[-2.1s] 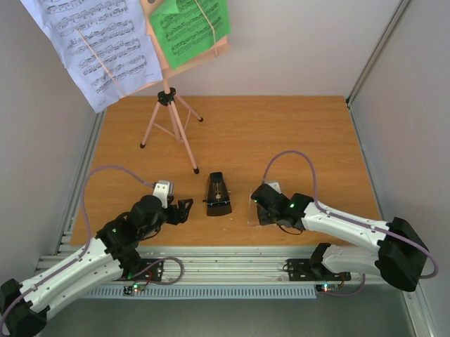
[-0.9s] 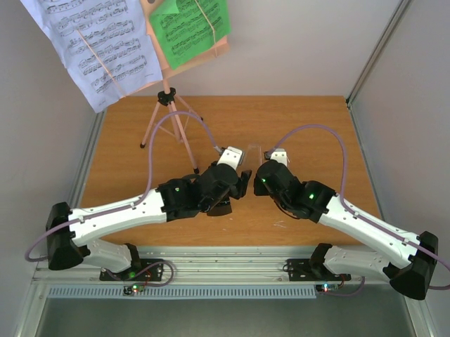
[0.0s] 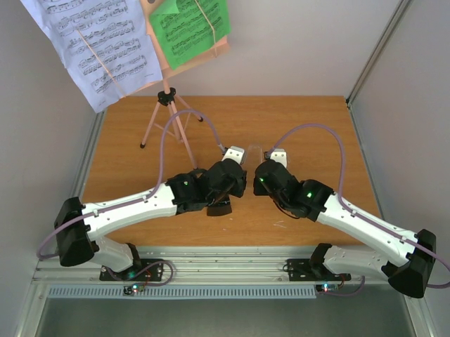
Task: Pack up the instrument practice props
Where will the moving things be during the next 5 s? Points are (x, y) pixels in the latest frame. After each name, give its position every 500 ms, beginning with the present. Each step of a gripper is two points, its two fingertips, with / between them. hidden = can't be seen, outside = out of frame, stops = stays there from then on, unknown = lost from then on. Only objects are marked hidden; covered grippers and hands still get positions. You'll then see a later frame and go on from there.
clear plastic metronome cover: (253, 168) (253, 168) (252, 168) (252, 168) (252, 167) (252, 163) (254, 162) (245, 164) (244, 175) (245, 179) (245, 179)
robot's left gripper: (238, 171)/(245, 173) (240, 172)/(245, 174) (239, 171)/(242, 172) (239, 171)/(240, 172) (240, 170)/(241, 170) (241, 166)/(242, 166) (246, 166)/(246, 167) (234, 167)/(235, 167) (237, 177)/(237, 178) (239, 181)/(239, 181) (239, 181)/(240, 182)
robot's right gripper: (261, 173)/(261, 173) (261, 174)/(261, 173) (260, 173)/(260, 173) (259, 173)/(260, 173) (256, 174)/(261, 172) (255, 177)/(272, 170) (263, 183)/(288, 166) (254, 171)/(273, 154) (247, 175)/(256, 153) (246, 177)/(246, 154) (245, 177)/(243, 156)

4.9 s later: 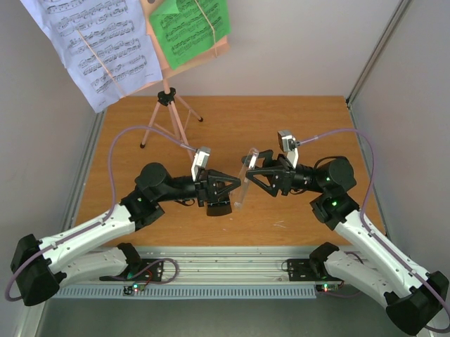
clear plastic metronome cover: (245, 179) (245, 179) (245, 178) (245, 177) (245, 177) (245, 178) (249, 183) (250, 185) (250, 185) (251, 185) (254, 188)
black metronome: (218, 195) (218, 195) (218, 195) (218, 195) (218, 195) (218, 195) (218, 195) (218, 195) (219, 194) (222, 189) (224, 187)
robot's left gripper: (239, 181)/(239, 181) (239, 181)/(239, 181) (239, 181)/(239, 181) (239, 180)/(239, 180) (239, 179)/(239, 180) (236, 174)/(239, 183) (205, 191)/(220, 203) (199, 206)/(216, 219) (205, 201)/(218, 212) (210, 195)/(221, 203) (213, 190)/(226, 198)
robot's right gripper: (246, 177)/(244, 155) (245, 174)/(243, 158) (244, 176)/(242, 158) (243, 178)/(241, 160) (243, 179)/(240, 162) (242, 180)/(240, 163) (246, 186)/(250, 169) (245, 188)/(250, 171) (244, 188)/(249, 172) (244, 188)/(251, 172) (247, 188)/(256, 174)

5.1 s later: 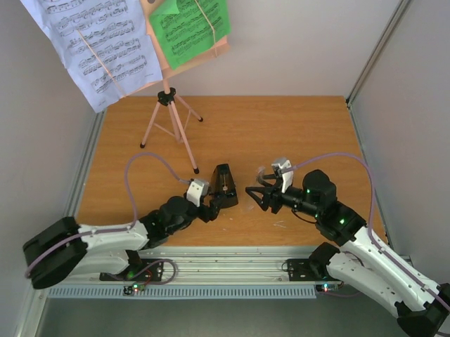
clear plastic metronome cover: (255, 190) (236, 195) (226, 191) (224, 188) (224, 188) (226, 190) (226, 188) (226, 187) (226, 187) (226, 186) (225, 184)
robot's left gripper: (210, 188)/(225, 197) (195, 182)/(210, 189) (182, 178)/(198, 186) (179, 180)/(196, 187) stops
robot's right gripper: (247, 191)/(257, 176) (229, 198)/(240, 182) (218, 191)/(230, 178) (215, 185)/(229, 173) (215, 185)/(230, 175) (217, 187)/(231, 177) (216, 184)/(230, 174) stops

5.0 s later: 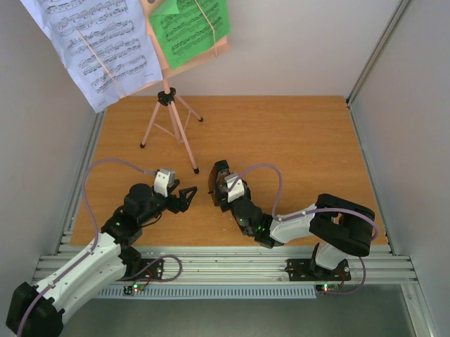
robot's left gripper: (179, 181)/(196, 188) (179, 181)/(196, 188) (179, 181)/(196, 188) (177, 180)/(197, 189) (185, 175)/(203, 188) (213, 157)/(226, 175) (217, 158)/(228, 175) (219, 159)/(226, 172) (220, 160)/(226, 171) (217, 165)/(227, 173) (213, 173)/(230, 179)
robot's right gripper: (217, 182)/(231, 173) (215, 182)/(229, 172) (212, 189)/(232, 173) (219, 191)/(240, 172) (245, 190)/(267, 171) (252, 192)/(272, 176) (250, 194)/(270, 178) (250, 194)/(269, 178) (251, 193)/(270, 178) (253, 194)/(273, 178) (256, 194)/(277, 181)

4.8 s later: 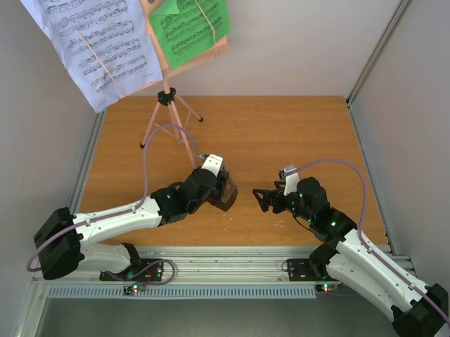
clear plastic metronome cover: (228, 186) (228, 187) (228, 187) (228, 187) (232, 191) (236, 194) (238, 197) (238, 197) (238, 197) (238, 197) (242, 192)
black metronome: (221, 188) (221, 190) (221, 190) (221, 190) (225, 193) (229, 197) (231, 199) (231, 199) (231, 199) (231, 199) (235, 194)
robot's left gripper: (214, 169)/(228, 174) (205, 177)/(229, 188) (188, 198)/(208, 213) (188, 195)/(208, 211) (196, 197)/(214, 214) (204, 195)/(221, 214) (208, 197)/(223, 218) (210, 196)/(225, 215) (212, 199)/(224, 215) (212, 199)/(224, 215) (202, 177)/(223, 196)
robot's right gripper: (255, 194)/(275, 179) (255, 200)/(275, 187) (248, 205)/(265, 189) (220, 183)/(232, 162) (216, 182)/(221, 168) (227, 188)/(231, 175) (227, 189)/(231, 176) (227, 189)/(231, 176) (227, 189)/(231, 176) (227, 189)/(231, 176) (231, 184)/(237, 172)

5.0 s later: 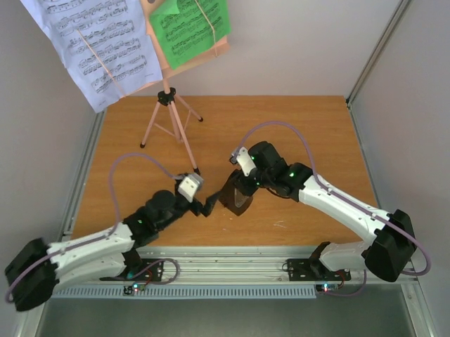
clear plastic metronome cover: (243, 192) (285, 162) (312, 151) (318, 148) stops
black metronome: (236, 194) (282, 165) (309, 154) (315, 152) stops
robot's left gripper: (199, 173)/(220, 191) (175, 156)/(199, 168) (166, 165)/(190, 173) (157, 171)/(183, 176) (165, 154)/(188, 152) (172, 129)/(189, 128) (174, 124)/(187, 124) (174, 130)/(186, 130) (176, 132)/(187, 133) (177, 125)/(188, 125) (182, 125)/(186, 125)
robot's right gripper: (233, 182)/(239, 170) (280, 149)/(292, 144) (318, 135)/(331, 134) (313, 126)/(341, 126) (304, 126)/(330, 126) (296, 148)/(320, 145) (295, 150)/(319, 146) (294, 150)/(318, 146) stops

